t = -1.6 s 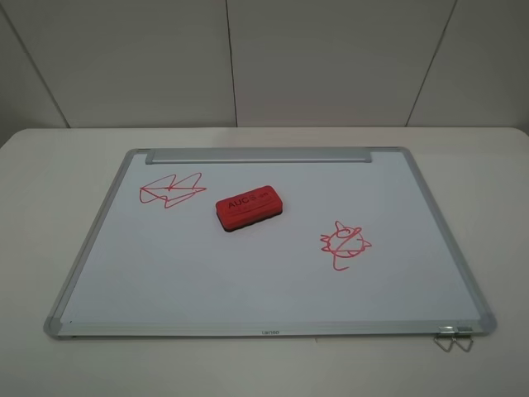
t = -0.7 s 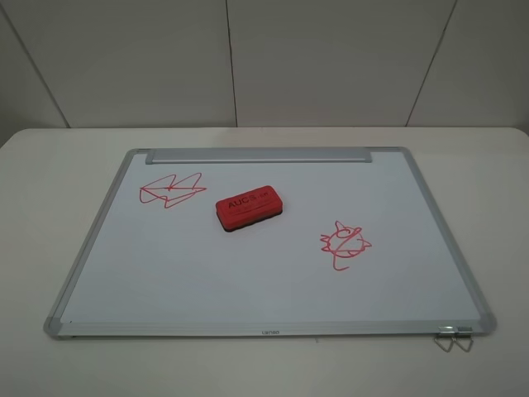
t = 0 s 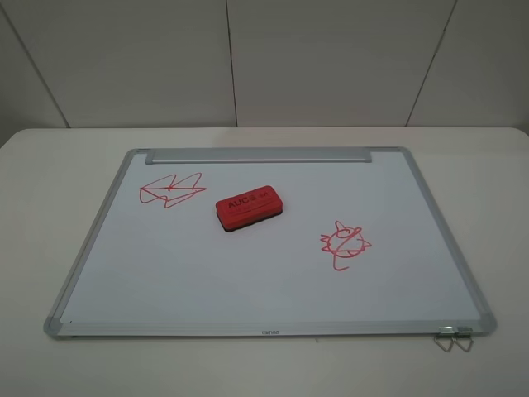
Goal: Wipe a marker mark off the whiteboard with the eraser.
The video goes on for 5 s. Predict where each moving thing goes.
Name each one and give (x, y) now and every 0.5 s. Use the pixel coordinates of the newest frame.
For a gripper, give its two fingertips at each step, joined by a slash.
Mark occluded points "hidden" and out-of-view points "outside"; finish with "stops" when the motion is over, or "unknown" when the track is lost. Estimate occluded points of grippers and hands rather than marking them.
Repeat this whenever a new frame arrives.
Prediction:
red whiteboard eraser: (249, 208) (249, 208) (249, 208) (249, 208) (249, 208) (249, 208) (249, 208) (249, 208) (249, 208) (249, 207) (249, 196)
black robot gripper: outside outside outside outside (257, 188)/(239, 169) (256, 205)/(240, 183) (255, 214)/(239, 190) (256, 221)/(241, 194) (258, 223)/(241, 196) (257, 226)/(241, 197) (258, 211)/(241, 186)

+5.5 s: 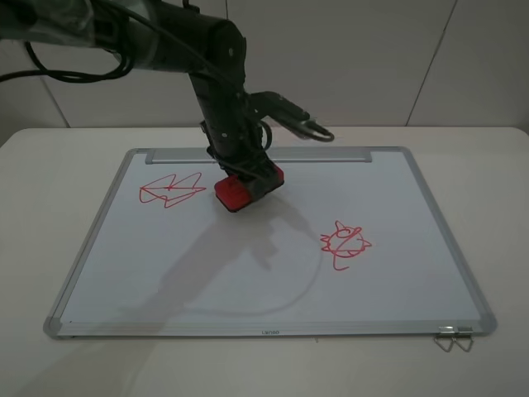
red whiteboard eraser: (249, 186) (201, 175) (151, 178) (127, 181) (135, 184) (157, 188) (226, 198) (227, 197) (180, 185) (147, 182) (173, 191)
gray marker tray: (259, 156) (259, 156) (259, 156) (259, 156) (259, 156) (259, 156) (259, 156) (259, 156) (253, 156) (246, 156) (247, 156)
black robot gripper: (260, 196)/(241, 176) (215, 182)/(187, 169) (166, 183)/(136, 176) (142, 186)/(110, 180) (149, 189)/(118, 182) (171, 194)/(142, 185) (241, 205)/(214, 192) (241, 204)/(214, 191) (194, 190)/(165, 181) (162, 187)/(131, 180) (188, 197)/(157, 189)

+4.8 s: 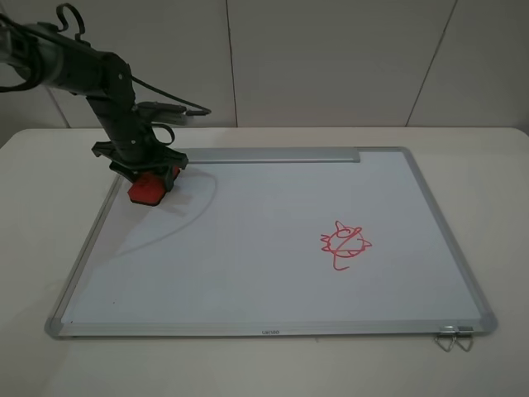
red whiteboard eraser: (154, 184) (194, 201) (194, 210) (169, 218) (155, 238) (150, 247) stops
black robot gripper: (169, 189)/(138, 181) (209, 208)/(178, 197) (210, 217)/(176, 205) (188, 224)/(149, 214) (177, 243)/(135, 237) (172, 252)/(129, 249) (167, 234)/(119, 230) (162, 208)/(107, 201) (159, 191)/(98, 181) outside outside

